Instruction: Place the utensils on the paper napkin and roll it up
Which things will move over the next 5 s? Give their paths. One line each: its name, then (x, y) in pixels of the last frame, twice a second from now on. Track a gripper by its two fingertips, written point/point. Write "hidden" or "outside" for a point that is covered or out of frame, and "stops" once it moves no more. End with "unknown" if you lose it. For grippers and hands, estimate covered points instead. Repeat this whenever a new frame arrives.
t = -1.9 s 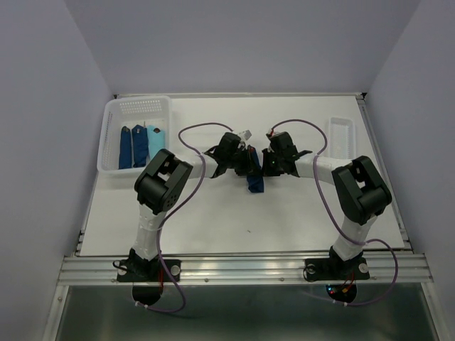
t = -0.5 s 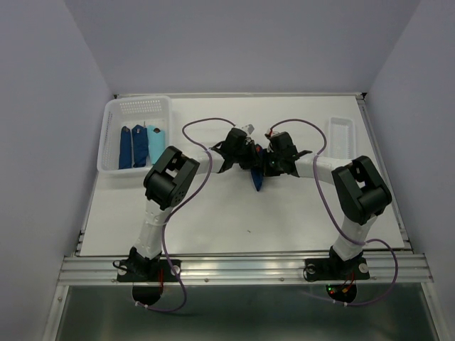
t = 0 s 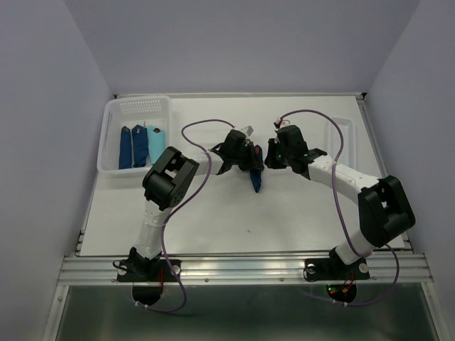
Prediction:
robot's left gripper: (264, 166)/(264, 166) (264, 166)/(264, 166) (264, 167)/(264, 167) (262, 167)/(262, 167) (249, 154)/(264, 156) (257, 156)/(257, 156) (255, 168)/(255, 168) stops
robot's right gripper: (264, 162)/(267, 162) (253, 174)/(255, 174) (259, 179)/(261, 179) (257, 181)/(259, 181) (255, 181)/(257, 181) (255, 181)/(257, 181) (255, 181)/(257, 181) (259, 181)/(261, 181) (257, 163)/(259, 163) (259, 176)/(261, 176) (261, 180)/(262, 180)

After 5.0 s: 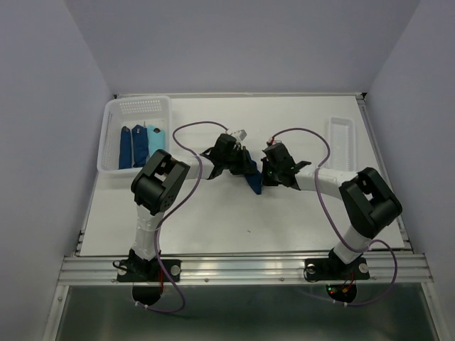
robot's left gripper: (254, 170)/(254, 170) (255, 170)/(255, 170) (254, 170)/(254, 170) (247, 154)/(257, 155) (251, 158)/(251, 158) (250, 166)/(250, 166) stops
robot's right gripper: (261, 180)/(262, 180) (258, 181)/(258, 181) (257, 186)/(257, 186) (254, 185)/(254, 185) (254, 185)/(254, 185) (255, 185)/(256, 185) (257, 168)/(258, 168) (254, 166)/(255, 166) (263, 163)/(263, 163) (259, 159)/(260, 159) (256, 165)/(257, 165)

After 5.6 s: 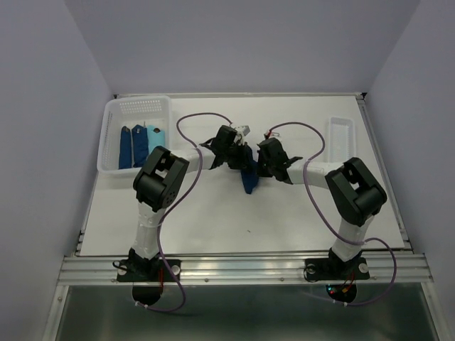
robot's left gripper: (252, 167)/(252, 167) (248, 164)/(249, 165) (231, 163)/(249, 167) (240, 166)/(252, 168) (243, 167)/(253, 170) (243, 167)/(255, 170) (246, 166)/(254, 169) (251, 168)/(253, 169) (250, 169)/(253, 170) (247, 171)/(249, 171) (248, 159)/(250, 159)
robot's right gripper: (258, 170)/(259, 170) (257, 173)/(258, 173) (257, 173)/(258, 173) (257, 173)/(258, 173) (257, 172)/(258, 172) (257, 172)/(258, 172) (259, 171)/(259, 171) (259, 171)/(259, 171) (263, 166)/(265, 166) (258, 160)/(261, 161) (254, 164)/(257, 164)

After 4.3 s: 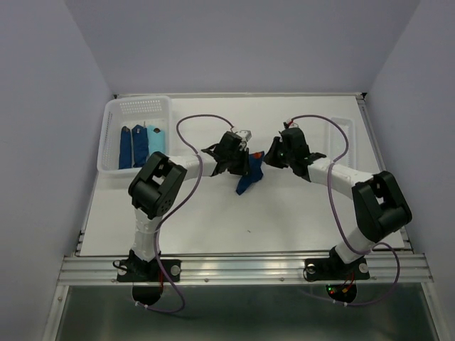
dark blue napkin roll with orange utensils: (250, 172) (250, 164) (250, 161) (249, 157) (249, 155) (250, 153) stops
robot's left gripper: (249, 171)/(252, 171) (247, 162)/(250, 163) (248, 159)/(250, 159) (247, 154)/(250, 155) (247, 150)/(249, 151) (248, 150)/(250, 151) (249, 149)/(251, 150) (249, 148)/(251, 148) (251, 147)/(253, 148) (250, 146)/(252, 147) (245, 146)/(255, 149)
robot's right gripper: (262, 159)/(264, 159) (257, 162)/(259, 162) (253, 162)/(256, 163) (253, 163)/(256, 163) (254, 154)/(258, 154) (251, 154)/(256, 155) (253, 152)/(259, 154) (250, 152)/(255, 153) (249, 152)/(252, 151) stops

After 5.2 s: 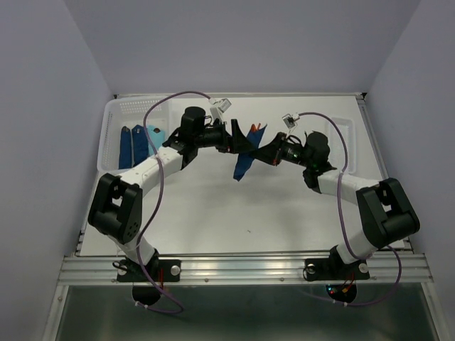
dark blue napkin roll with orange utensils: (249, 151) (245, 150) (245, 151) (245, 151) (246, 151) (246, 151) (233, 146) (178, 108) (152, 106) (144, 121) (154, 134)
robot's left gripper: (241, 143)/(254, 148) (242, 146)/(251, 151) (247, 149)/(251, 152) (248, 149)/(250, 151) (248, 149)/(250, 150) (248, 148)/(250, 149) (237, 146)/(239, 146) (171, 99)/(175, 99) (148, 101)/(153, 101) (139, 114)/(143, 114) (155, 130)/(158, 129)
robot's right gripper: (250, 154)/(250, 154) (247, 152)/(247, 152) (247, 154)/(247, 153) (247, 154)/(247, 153) (247, 154)/(248, 154) (249, 155)/(251, 150) (263, 137)/(274, 134) (273, 137)/(288, 136) (274, 144)/(288, 144) (273, 149)/(287, 149) (272, 150)/(286, 150)

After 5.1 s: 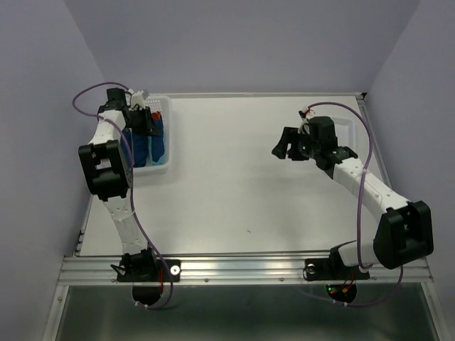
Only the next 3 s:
robot's left gripper: (156, 132)/(159, 132) (158, 137)/(161, 136) (157, 140)/(160, 139) (153, 141)/(164, 139) (144, 132)/(163, 130) (134, 114)/(157, 114) (166, 99)/(191, 105)
robot's right gripper: (272, 151)/(286, 151) (272, 154)/(286, 154) (272, 154)/(286, 154) (271, 154)/(285, 154) (271, 154)/(285, 154) (272, 153)/(292, 155) (280, 153)/(301, 156)

